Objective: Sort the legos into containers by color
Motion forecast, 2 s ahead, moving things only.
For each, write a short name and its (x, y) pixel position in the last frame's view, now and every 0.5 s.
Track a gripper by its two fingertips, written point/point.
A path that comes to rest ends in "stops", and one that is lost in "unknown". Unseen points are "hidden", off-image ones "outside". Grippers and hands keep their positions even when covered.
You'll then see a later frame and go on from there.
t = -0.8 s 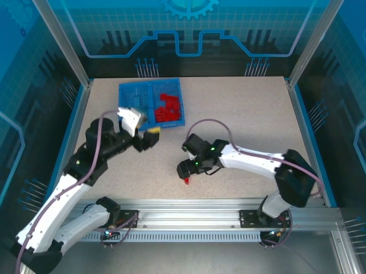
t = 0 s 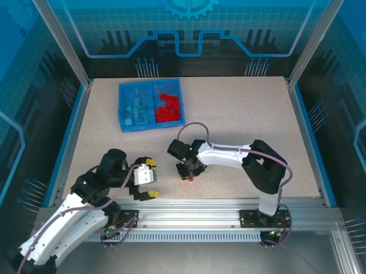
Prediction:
red lego brick: (190, 178) hidden hidden hidden (161, 104)
robot's left gripper: (156, 167)/(158, 191) (146, 141)/(160, 160) (126, 125)/(148, 130) (117, 130)/(139, 129) (114, 139)/(136, 140)
robot's right gripper: (185, 176)/(190, 174) (175, 117)/(180, 115) (156, 94)/(160, 92) (154, 94)/(163, 90) (211, 116)/(229, 110)

